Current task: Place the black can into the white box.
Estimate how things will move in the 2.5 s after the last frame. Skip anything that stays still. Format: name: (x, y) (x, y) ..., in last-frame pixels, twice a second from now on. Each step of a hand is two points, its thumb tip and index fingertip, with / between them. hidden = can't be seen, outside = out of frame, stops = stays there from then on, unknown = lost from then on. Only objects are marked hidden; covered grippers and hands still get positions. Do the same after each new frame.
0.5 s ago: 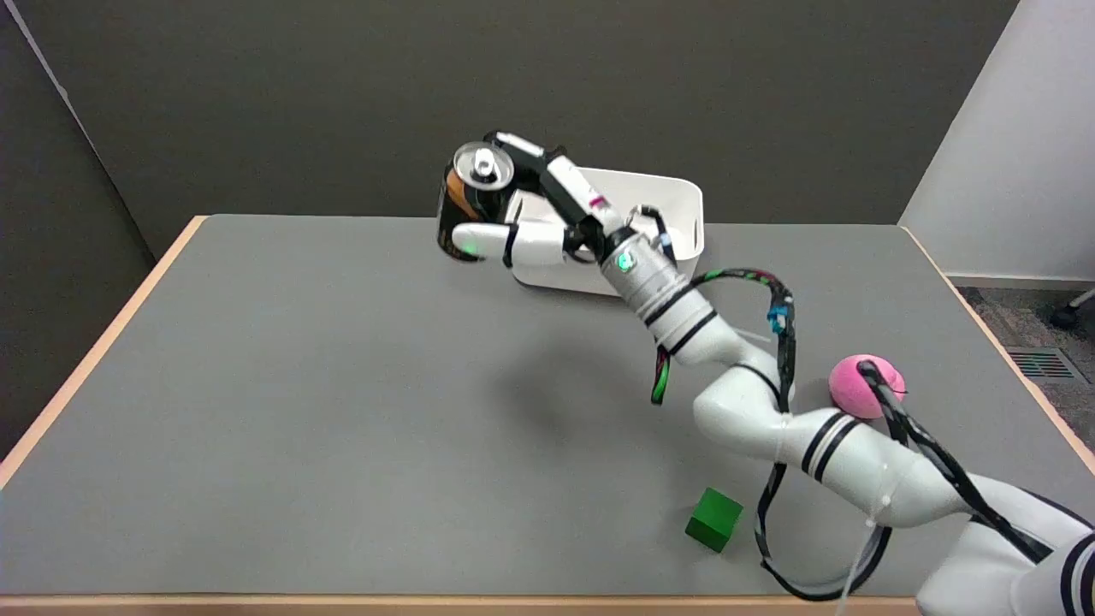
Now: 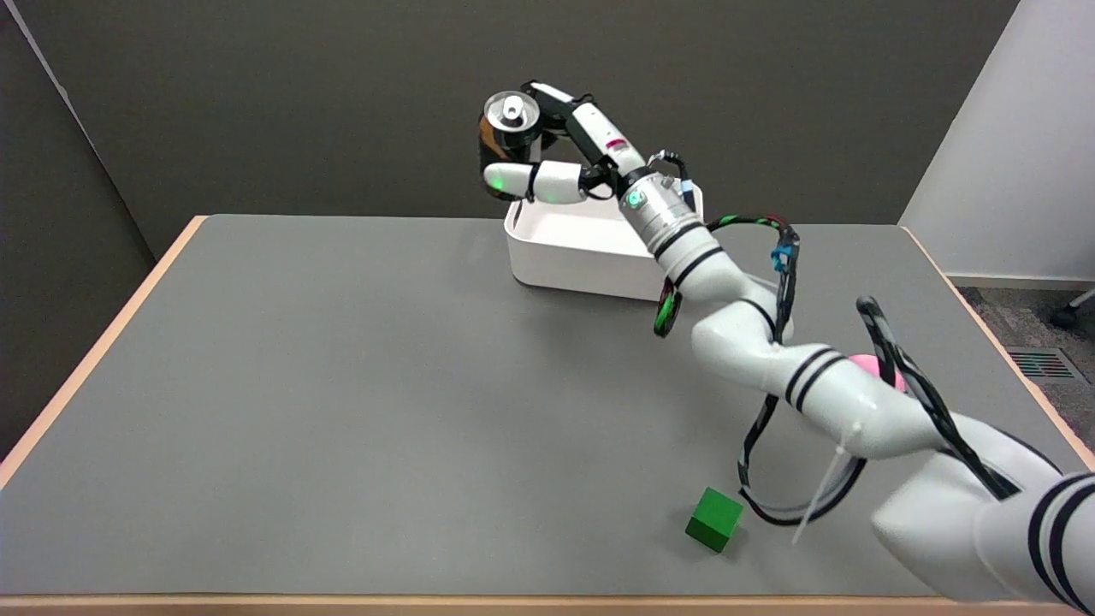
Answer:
black can: (508, 145) (556, 144) (583, 166) (594, 212) (580, 240) (580, 240)
five-fingered robot hand: (486, 175)/(500, 106) (534, 164)/(549, 110) (561, 183)/(578, 133) (577, 176)/(594, 125) (577, 167)/(604, 113) (580, 139)/(606, 91)

